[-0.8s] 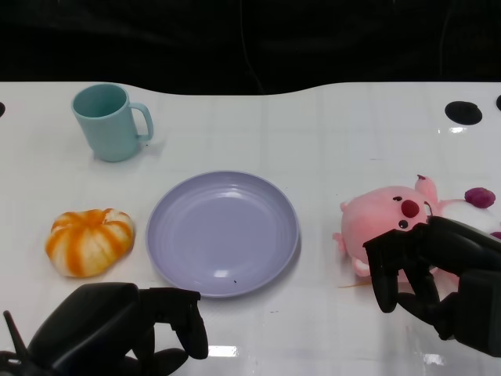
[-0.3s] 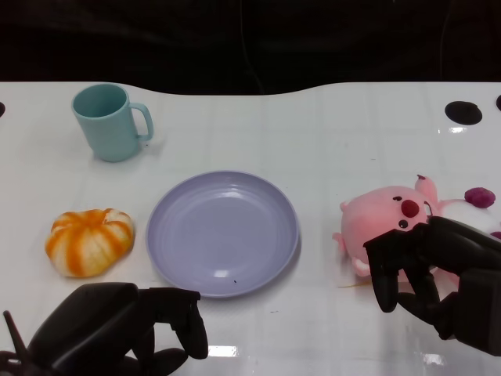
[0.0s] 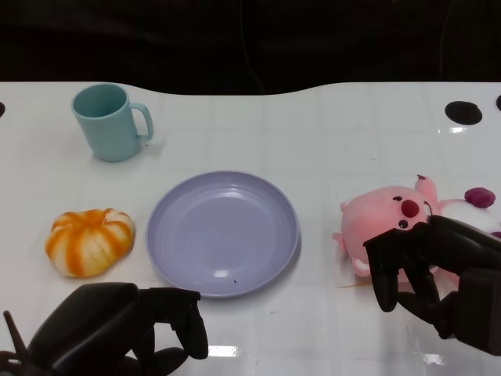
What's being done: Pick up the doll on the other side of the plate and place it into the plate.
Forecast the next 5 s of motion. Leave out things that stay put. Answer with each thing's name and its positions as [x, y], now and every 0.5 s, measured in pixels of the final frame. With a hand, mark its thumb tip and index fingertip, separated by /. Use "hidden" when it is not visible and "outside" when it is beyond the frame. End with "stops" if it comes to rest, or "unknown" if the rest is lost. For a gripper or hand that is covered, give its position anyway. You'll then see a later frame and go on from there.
pink plush doll: [418, 232] [418, 232] [418, 232] [418, 232] [418, 232] [418, 231] [417, 226] [413, 223] [406, 225] [395, 219] [348, 199]
hand on the left: [186, 354]/[202, 357] [186, 352]/[202, 357] [186, 352]/[202, 357] [188, 351]/[205, 357] [192, 349]/[209, 356] [192, 348]/[208, 355] [193, 347]/[209, 354] [194, 347]/[211, 353] [196, 346]/[212, 352] [199, 349]/[216, 356] [201, 354]/[218, 360]
hand on the right: [396, 295]/[387, 310] [382, 280]/[359, 283] [378, 273]/[344, 218] [388, 266]/[347, 174] [397, 261]/[357, 169] [390, 258]/[359, 186] [383, 234]/[358, 186] [373, 221]/[352, 190] [366, 237]/[348, 201] [365, 238]/[351, 195] [322, 220]/[312, 175]

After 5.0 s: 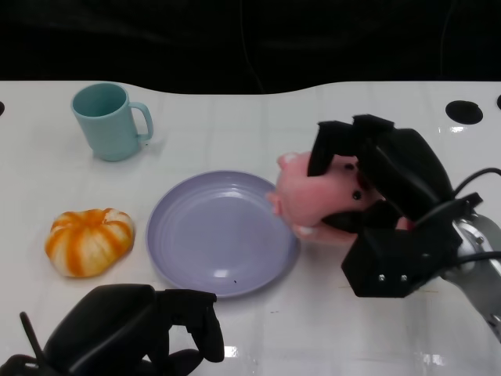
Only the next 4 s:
pink plush doll: [348, 199] [281, 201] [248, 212] [227, 222] [225, 215] [223, 208] stops
hand on the left: [201, 354]/[218, 360] [209, 357]/[226, 364] [213, 357]/[230, 364] [215, 356]/[231, 363] [212, 355]/[228, 362] [209, 354]/[225, 360] [205, 352]/[221, 358] [201, 350]/[216, 357] [195, 352]/[210, 358]
hand on the right: [322, 220]/[312, 175] [260, 221]/[246, 176] [230, 235]/[201, 179] [217, 249]/[174, 181] [245, 254]/[201, 172] [274, 260]/[227, 162] [326, 288]/[281, 218] [377, 296]/[352, 290] [399, 298]/[389, 312]

